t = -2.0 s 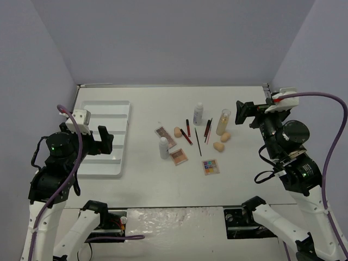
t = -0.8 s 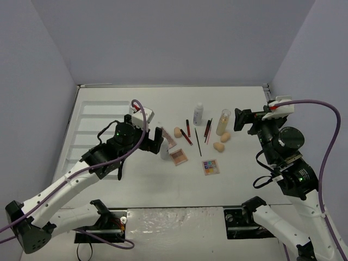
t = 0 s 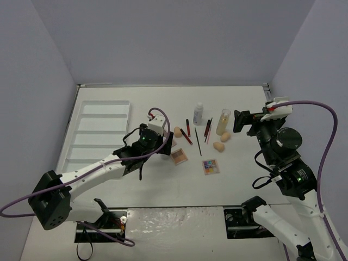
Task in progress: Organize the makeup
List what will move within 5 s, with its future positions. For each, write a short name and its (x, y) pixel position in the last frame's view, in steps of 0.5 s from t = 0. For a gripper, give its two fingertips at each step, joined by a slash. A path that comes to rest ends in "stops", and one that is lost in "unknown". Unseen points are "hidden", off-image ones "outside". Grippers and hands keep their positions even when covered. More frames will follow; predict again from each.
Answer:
plain white bottle: hidden hidden hidden hidden (100, 93) (91, 97) (87, 100) stops
robot's left gripper: (154, 137)/(171, 142) (155, 141)/(170, 146) (162, 141)/(168, 143) (140, 105)/(149, 106) (95, 86)/(104, 85) (84, 94)/(91, 92) (82, 97)/(89, 95) (81, 97)/(89, 95) (79, 98)/(91, 94) (72, 92)/(91, 87) (145, 92)/(163, 97)
robot's right gripper: (235, 110)/(262, 107) (235, 111)/(262, 108) (235, 112)/(262, 108) (231, 112)/(258, 108) (216, 115)/(239, 108) (212, 119)/(235, 112) (209, 120)/(230, 113) (208, 119)/(230, 113) (209, 120)/(231, 114) (212, 119)/(234, 113) (217, 118)/(240, 112)

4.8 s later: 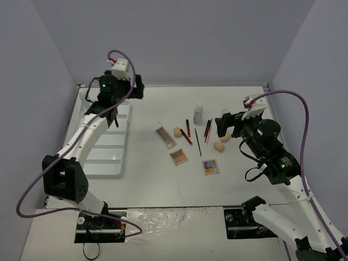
white bottle with blue label: (198, 114) (198, 114) (198, 114) (197, 113) (156, 92) (113, 91) (102, 97) stops
robot's left gripper: (122, 83)/(142, 85) (177, 102)/(193, 110) (192, 106)/(205, 113) (197, 106)/(203, 110) (165, 86)/(172, 88) (101, 86)/(110, 84) (96, 94)/(104, 92) (97, 96)/(105, 94) (98, 96)/(105, 93) (95, 97)/(107, 93) (84, 90)/(103, 84)
robot's right gripper: (216, 118)/(239, 112) (219, 118)/(242, 113) (219, 120)/(242, 115) (222, 120)/(246, 116) (221, 120)/(245, 116) (218, 120)/(241, 115) (215, 120)/(238, 115) (214, 120)/(237, 116) (213, 122)/(236, 117) stops

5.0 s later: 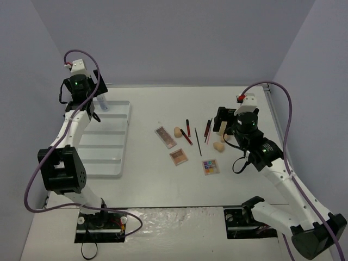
clear bottle of amber liquid: (223, 122) hidden hidden hidden hidden hidden (153, 121) (144, 129) stops
robot's left gripper: (83, 89)/(103, 83) (101, 115)/(122, 113) (106, 134)/(127, 134) (108, 137)/(128, 137) (108, 141)/(128, 141) (104, 141)/(125, 141) (99, 143)/(121, 142) (97, 145)/(119, 143) (97, 145)/(119, 143) (99, 144)/(120, 142) (114, 134)/(134, 134)
robot's right gripper: (215, 118)/(237, 119) (217, 118)/(236, 122) (217, 117)/(232, 119) (217, 120)/(227, 121) (216, 120)/(224, 120) (174, 110)/(181, 106) (148, 125)/(153, 120) (140, 131)/(145, 126) (140, 134)/(145, 128) (144, 142)/(155, 128) (173, 131)/(191, 118)

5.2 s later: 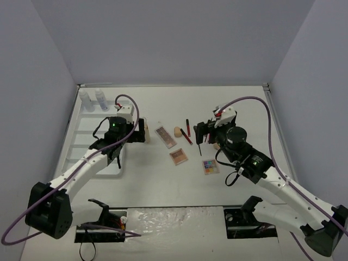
clear bottle of amber liquid: (144, 130) (144, 130) (144, 130) (144, 130) (144, 130) (144, 130) (123, 96) (119, 99) stops
robot's left gripper: (125, 130)/(144, 132) (135, 122)/(152, 123) (138, 121)/(153, 122) (137, 122)/(152, 123) (136, 125)/(151, 126) (140, 124)/(147, 124) (117, 91)/(126, 90) (113, 93)/(121, 92) (112, 91)/(120, 90) (113, 93)/(121, 92) (105, 89)/(123, 86)
robot's right gripper: (194, 127)/(216, 119) (208, 129)/(230, 125) (208, 130)/(231, 125) (208, 130)/(231, 126) (208, 131)/(230, 126) (207, 131)/(230, 126) (207, 132)/(229, 126) (205, 133)/(226, 127) (203, 134)/(225, 127) stops

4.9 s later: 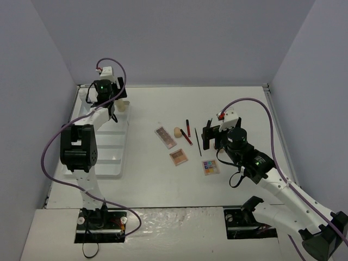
long eyeshadow palette: (165, 137) (165, 137) (165, 137) (165, 137) (165, 137) (165, 137) (165, 137) (160, 142) (141, 127) (114, 121) (101, 121)
robot's left gripper: (108, 91)/(123, 88) (97, 92)/(117, 87) (95, 125)/(116, 120) (100, 138)/(121, 134) (123, 143)/(143, 141) (148, 136)/(167, 129) (154, 141)/(170, 134) (157, 141)/(165, 137) (142, 130)/(150, 124) (105, 125)/(110, 116) (97, 126)/(100, 117)
robot's right gripper: (203, 134)/(224, 128) (200, 135)/(220, 129) (198, 142)/(218, 140) (197, 152)/(216, 152) (198, 157)/(218, 157) (203, 143)/(223, 142) (206, 144)/(226, 142) stops

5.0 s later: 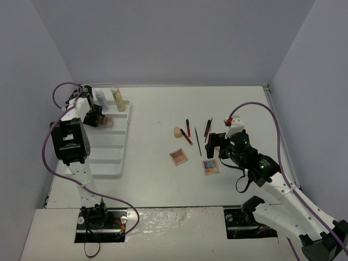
square brown makeup palette: (178, 157) (178, 157) (178, 157) (178, 157) (177, 158) (167, 157) (123, 130) (103, 123) (93, 122) (93, 123) hidden
robot's left gripper: (97, 126)/(100, 117) (97, 129)/(104, 113) (145, 144)/(162, 135) (167, 157)/(185, 151) (168, 160)/(184, 153) (164, 162)/(175, 156) (120, 133)/(128, 123) (94, 123)/(99, 112) (90, 128)/(95, 114) (90, 127)/(97, 110) (109, 121)/(127, 112)
robot's right gripper: (206, 146)/(226, 143) (206, 147)/(226, 143) (207, 145)/(228, 142) (210, 144)/(231, 141) (210, 144)/(231, 142) (209, 145)/(230, 142) (209, 145)/(230, 142) (209, 145)/(230, 142) (208, 146)/(229, 143) (204, 151)/(225, 151) (202, 165)/(221, 165)

